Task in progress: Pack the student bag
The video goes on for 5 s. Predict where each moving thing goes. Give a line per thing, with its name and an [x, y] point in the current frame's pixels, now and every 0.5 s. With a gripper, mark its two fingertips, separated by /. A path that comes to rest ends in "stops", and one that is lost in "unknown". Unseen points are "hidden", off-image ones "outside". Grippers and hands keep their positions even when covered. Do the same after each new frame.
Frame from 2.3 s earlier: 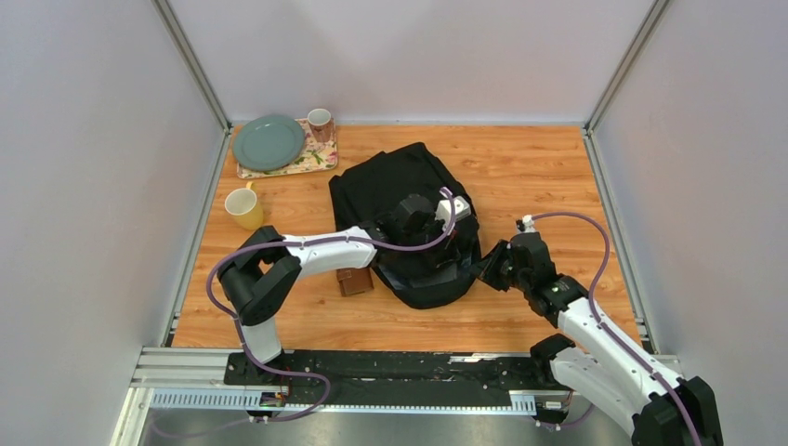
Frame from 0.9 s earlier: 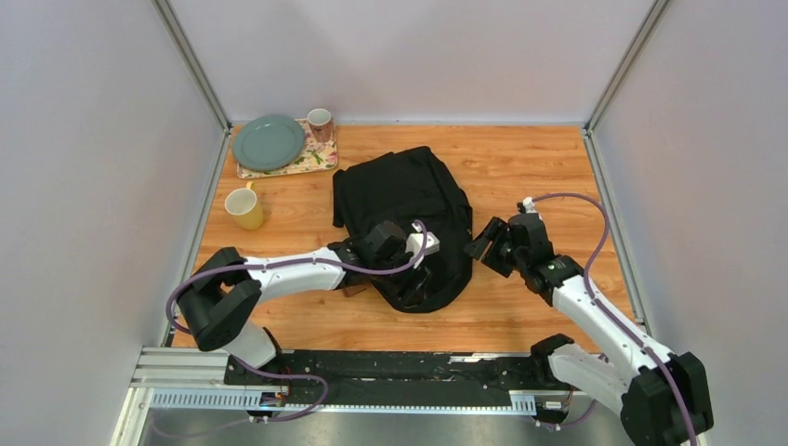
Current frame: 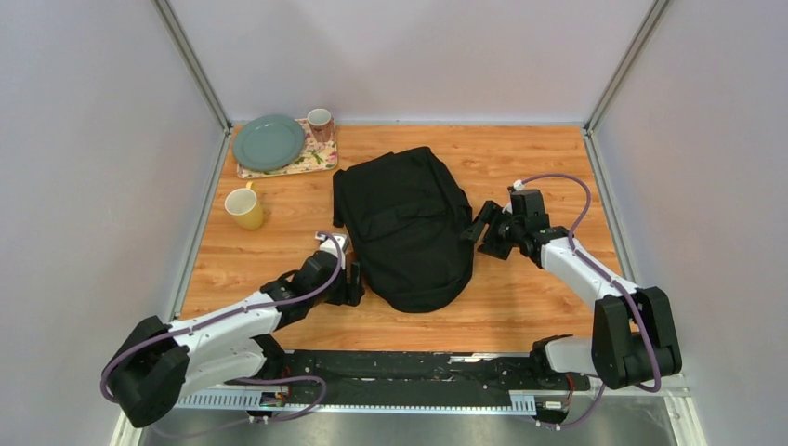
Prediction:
black backpack: [405, 228] [405, 228] [405, 228] [403, 232] [408, 239] [411, 244] [411, 244] [428, 245] [445, 233] stops
left gripper: [356, 303]/[358, 274] [350, 290]/[350, 260] [338, 292]/[338, 260] [342, 287]/[341, 254] [356, 285]/[352, 252] [368, 292]/[358, 260] [373, 299]/[361, 267] [379, 284]/[375, 270] [392, 231]/[387, 198] [398, 285]/[392, 252] [399, 304]/[394, 274]
right gripper: [463, 235]/[480, 251] [463, 235]/[480, 253] [462, 240]/[479, 255] [461, 256]/[468, 268] [467, 241]/[483, 257] [468, 229]/[489, 244] [457, 241]/[475, 255] [474, 260]/[481, 270] [475, 273]/[482, 282] [468, 264]/[484, 283] [464, 272]/[475, 286]

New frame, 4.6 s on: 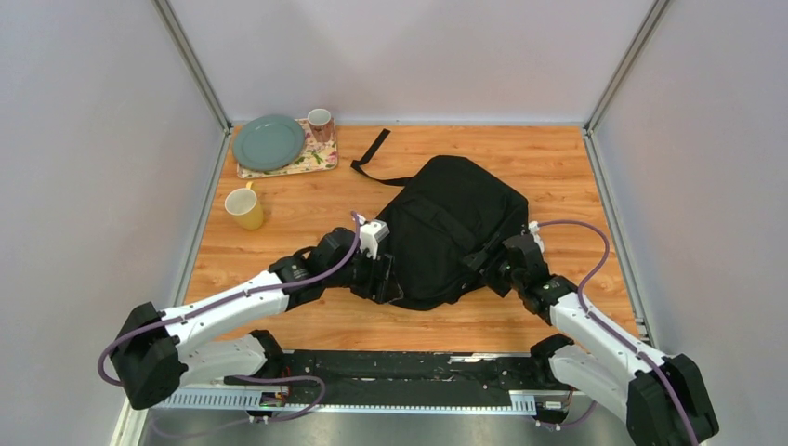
left gripper: [399, 299]/[393, 266] [399, 306]/[394, 276] [384, 285]/[376, 255] [405, 294]/[400, 267] [427, 303]/[427, 279] [437, 307]/[438, 286] [436, 301]/[443, 283] [434, 303]/[442, 289] [425, 316]/[435, 308] [422, 313]/[433, 304] [422, 311]/[433, 302]
right gripper: [467, 261]/[485, 283] [463, 276]/[471, 287] [452, 282]/[469, 296] [457, 285]/[467, 294] [465, 288]/[470, 294] [467, 290]/[472, 296] [467, 290]/[472, 296] [463, 290]/[468, 296] stops

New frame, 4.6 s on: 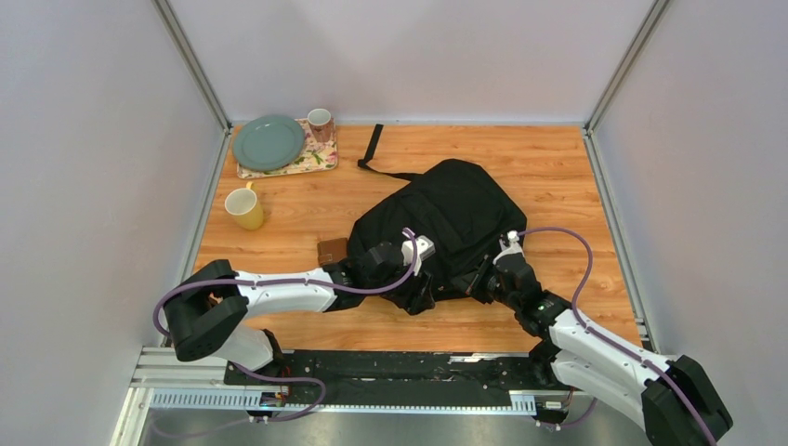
left gripper: [422, 312]/[433, 303] [422, 310]/[433, 301] [421, 308]/[432, 299] [421, 307]/[432, 298] [423, 305]/[434, 297] [426, 304]/[438, 296] [429, 304]/[441, 296] [432, 303]/[444, 296] [430, 301]/[440, 295] stops

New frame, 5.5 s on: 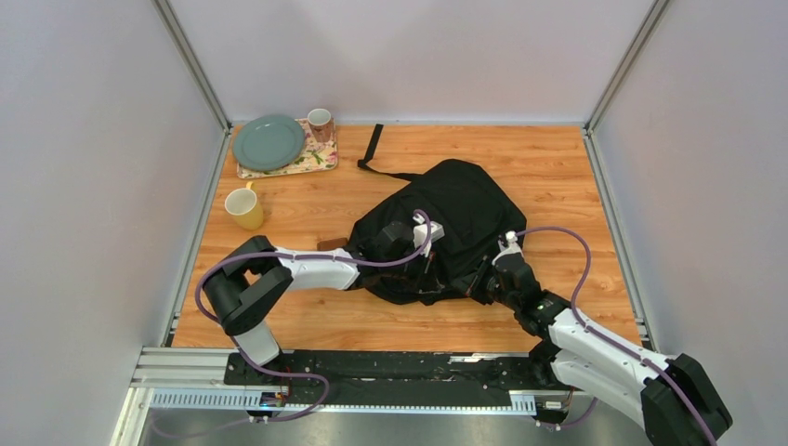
right gripper: [461, 286]/[465, 292] [461, 287]/[465, 293] [459, 285]/[464, 291] [457, 280]/[471, 295] [449, 280]/[474, 305] [453, 280]/[471, 299] [471, 266]/[476, 272] [476, 248]/[483, 258] [474, 266]/[490, 284] [451, 277]/[474, 302] [463, 282]/[472, 292]

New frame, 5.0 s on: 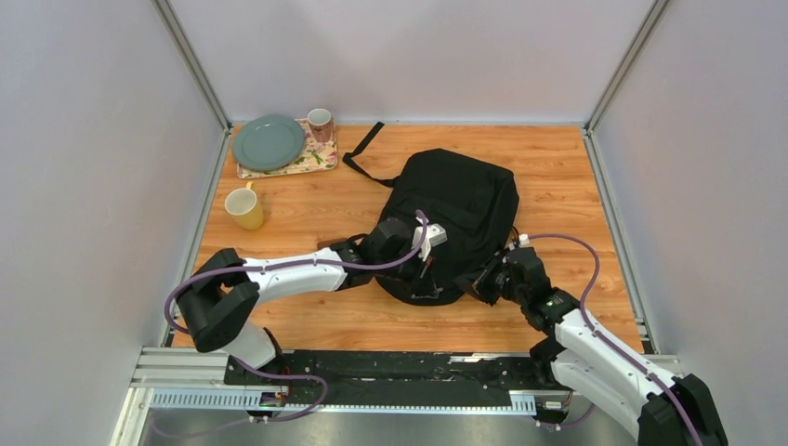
left gripper: [433, 294]/[438, 291] [416, 284]/[421, 281] [411, 287]/[416, 283] [424, 293]/[429, 290] [442, 295]/[447, 291] [441, 294]/[446, 290] [436, 293]/[441, 289] [420, 288]/[425, 284] [404, 279]/[408, 275] [415, 281]/[420, 277] [424, 284]/[429, 280]
right gripper: [463, 282]/[472, 292] [475, 277]/[481, 284] [483, 263]/[488, 270] [486, 244]/[496, 254] [485, 243]/[503, 262] [471, 268]/[488, 297] [458, 280]/[472, 297] [472, 285]/[478, 292] [478, 281]/[484, 289] [460, 279]/[474, 299] [445, 281]/[462, 304]

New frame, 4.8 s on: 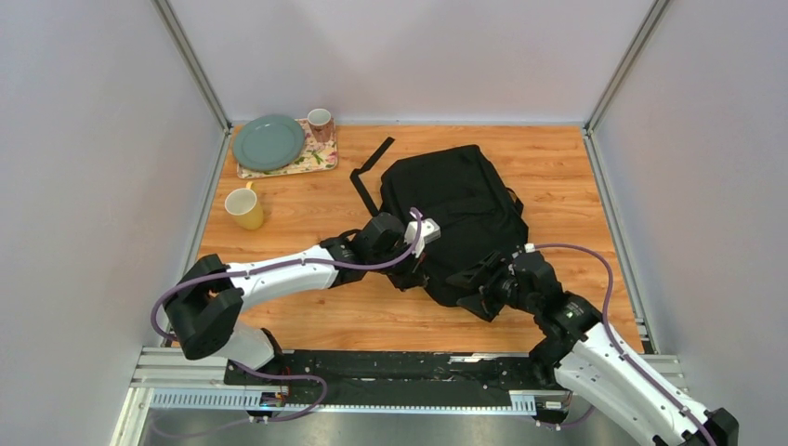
black backpack: [454, 223] [455, 224] [457, 225] [458, 225] [457, 224] [450, 225] [447, 228] [443, 228] [434, 231] [431, 238] [430, 243]
left gripper: [422, 283]/[427, 280] [428, 285]/[433, 281] [416, 274]/[420, 270] [408, 267]/[412, 263] [402, 262]/[406, 257] [387, 266]/[392, 241] [383, 261]/[382, 227] [388, 268]/[384, 233] [392, 258]/[386, 226] [435, 232]/[437, 205] [463, 214]/[470, 191]
right gripper: [448, 280]/[467, 306] [439, 283]/[452, 301] [467, 287]/[473, 298] [469, 286]/[476, 297] [460, 284]/[471, 298] [429, 279]/[448, 296] [466, 240]/[487, 251] [481, 243]/[495, 253] [482, 263]/[487, 271] [478, 269]/[487, 280] [475, 274]/[486, 286]

